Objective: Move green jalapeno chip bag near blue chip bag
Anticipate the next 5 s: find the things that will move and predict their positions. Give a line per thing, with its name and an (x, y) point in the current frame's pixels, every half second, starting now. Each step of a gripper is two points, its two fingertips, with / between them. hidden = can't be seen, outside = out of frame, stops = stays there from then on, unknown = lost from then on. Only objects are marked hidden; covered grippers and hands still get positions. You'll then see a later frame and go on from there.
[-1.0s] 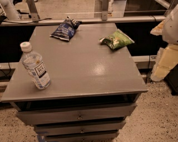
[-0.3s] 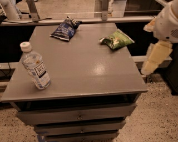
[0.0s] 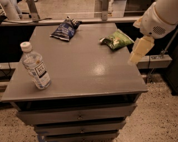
green jalapeno chip bag: (117, 40) (117, 40) (117, 40) (117, 40) (117, 40) (116, 41) (113, 40) (105, 37) (104, 35) (94, 27) (86, 21)
robot gripper: (130, 64)/(134, 25) (118, 56)/(126, 25) (109, 53)/(122, 28) (104, 50)/(118, 28) (102, 48)/(116, 29) (103, 44)/(108, 36) (104, 39)/(105, 37) (98, 31)/(98, 29) (97, 30)/(98, 28) (90, 21)/(90, 19) (83, 15)/(83, 13)

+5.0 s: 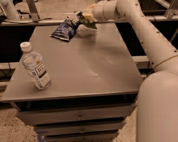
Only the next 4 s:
green jalapeno chip bag: (86, 21) (85, 24) (87, 27) (85, 30) (83, 32) stops
blue chip bag: (66, 29) (66, 29) (66, 29) (64, 30) (62, 30) stops
robot gripper: (83, 15)/(83, 13) (81, 18)/(81, 16) (81, 24)/(82, 21) (79, 27)/(79, 25) (76, 30)/(76, 27) (78, 40)/(78, 21) (83, 45)/(84, 12) (94, 44)/(102, 10) (110, 43)/(125, 10)

